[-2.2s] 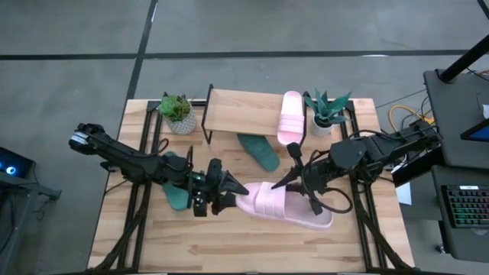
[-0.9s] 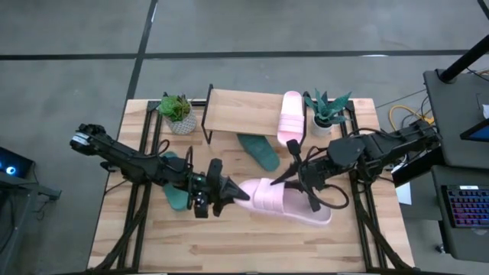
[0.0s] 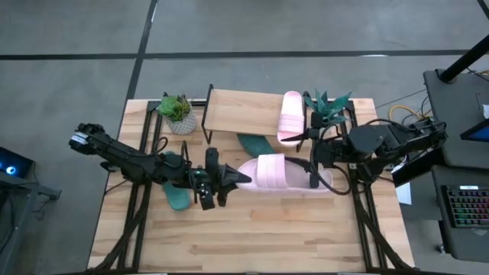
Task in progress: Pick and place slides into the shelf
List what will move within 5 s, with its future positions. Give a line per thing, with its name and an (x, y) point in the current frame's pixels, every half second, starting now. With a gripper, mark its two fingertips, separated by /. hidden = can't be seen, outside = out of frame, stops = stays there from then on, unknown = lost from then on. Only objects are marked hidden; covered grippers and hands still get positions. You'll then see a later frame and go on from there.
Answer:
pink slide: (285, 176) (277, 170) (268, 146) (260, 125) (254, 110) (251, 101) (257, 101) (261, 106) (264, 109) (267, 112) (267, 112)
robot's left gripper: (250, 179)/(251, 179) (244, 175)/(244, 175) (242, 164)/(242, 165) (240, 145)/(240, 146) (242, 129)/(243, 130) (249, 122)/(249, 123) (256, 117)/(256, 118) (262, 124)/(262, 124) (264, 127)/(264, 127) (270, 132)/(271, 136) (270, 131)/(271, 142)
robot's right gripper: (281, 156)/(282, 141) (284, 146)/(286, 132) (294, 130)/(298, 117) (306, 129)/(310, 117) (310, 132)/(313, 121) (311, 132)/(314, 122) (312, 128)/(316, 117) stops

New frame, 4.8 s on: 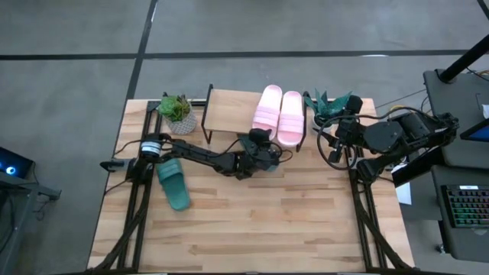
robot's left gripper: (270, 130)/(270, 138) (272, 138)/(272, 151) (261, 158)/(259, 177) (228, 158)/(228, 179) (200, 161)/(204, 179) (188, 168)/(193, 185) (163, 168)/(171, 183) (162, 167)/(169, 181) (166, 163)/(173, 177) stops

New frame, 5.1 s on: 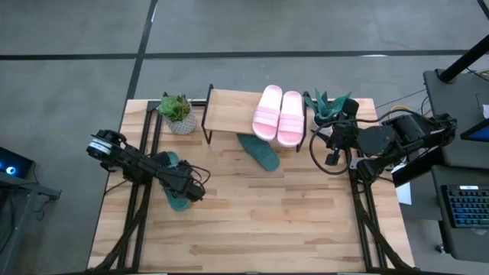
green slide: (173, 181) (173, 181) (176, 182) (191, 184) (201, 180) (204, 176) (208, 171) (213, 162) (219, 146) (226, 129) (225, 113)
robot's left gripper: (165, 166)/(170, 175) (166, 169)/(169, 173) (168, 171)/(168, 171) (187, 170)/(187, 170) (198, 165)/(198, 165) (200, 162)/(200, 162) (202, 156)/(202, 156) (215, 150)/(215, 150) (219, 133)/(219, 133) (218, 113)/(218, 113) (220, 93)/(220, 93)

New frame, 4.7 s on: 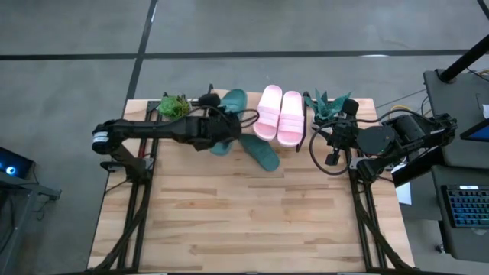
green slide: (228, 122) (223, 108) stops
robot's left gripper: (224, 106)/(224, 106) (217, 89)/(217, 89) (217, 91)/(217, 91) (218, 91)/(218, 91) (217, 92)/(217, 92) (221, 92)/(222, 98) (219, 92)/(221, 103) (232, 110)/(233, 122) (243, 146)/(242, 158) (248, 156)/(247, 166) (256, 161)/(253, 170)

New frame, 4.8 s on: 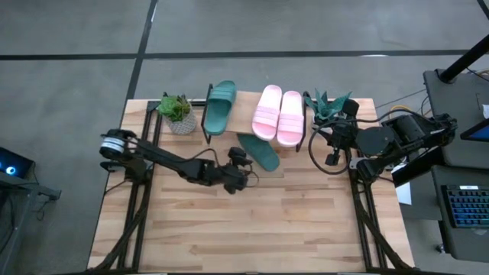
green slide: (258, 150) (258, 150) (258, 150) (258, 150) (258, 149) (259, 147) (260, 148) (261, 158) (257, 168) (249, 144) (248, 119)
robot's left gripper: (252, 161)/(249, 171) (258, 164)/(254, 171) (258, 154)/(253, 163) (259, 149)/(254, 158) (263, 150)/(258, 159) (265, 141)/(261, 149) (266, 147)/(263, 152) (268, 160)/(267, 161) (263, 169)/(262, 172) (255, 141)/(256, 145) (240, 105)/(242, 108)
robot's right gripper: (312, 127)/(313, 125) (312, 128)/(313, 125) (311, 129)/(312, 127) (311, 130)/(311, 128) (311, 130)/(311, 128) (311, 130)/(311, 128) (311, 130)/(311, 128) (311, 130)/(311, 128) (311, 130)/(311, 128) (309, 130)/(310, 128) (288, 139)/(289, 137)

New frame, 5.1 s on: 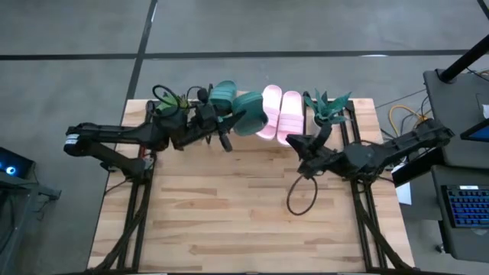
green slide: (249, 114) (251, 117) (254, 120) (258, 122) (258, 123) (261, 123) (270, 127) (277, 135) (276, 141) (275, 147) (274, 150)
robot's left gripper: (241, 105)/(243, 108) (245, 109)/(247, 113) (251, 112)/(253, 116) (252, 113)/(253, 117) (252, 113)/(254, 117) (253, 114)/(255, 120) (246, 108)/(252, 128) (250, 129)/(247, 135) (263, 133)/(258, 131) (267, 125)/(262, 123) (268, 123)/(264, 122)
robot's right gripper: (286, 138)/(287, 136) (282, 147)/(284, 142) (271, 154)/(272, 141) (263, 143)/(263, 130) (265, 136)/(266, 127) (266, 132)/(266, 132) (276, 140)/(276, 140) (283, 157)/(283, 157) (281, 158)/(281, 158) (281, 165)/(281, 165) (279, 171)/(279, 171)

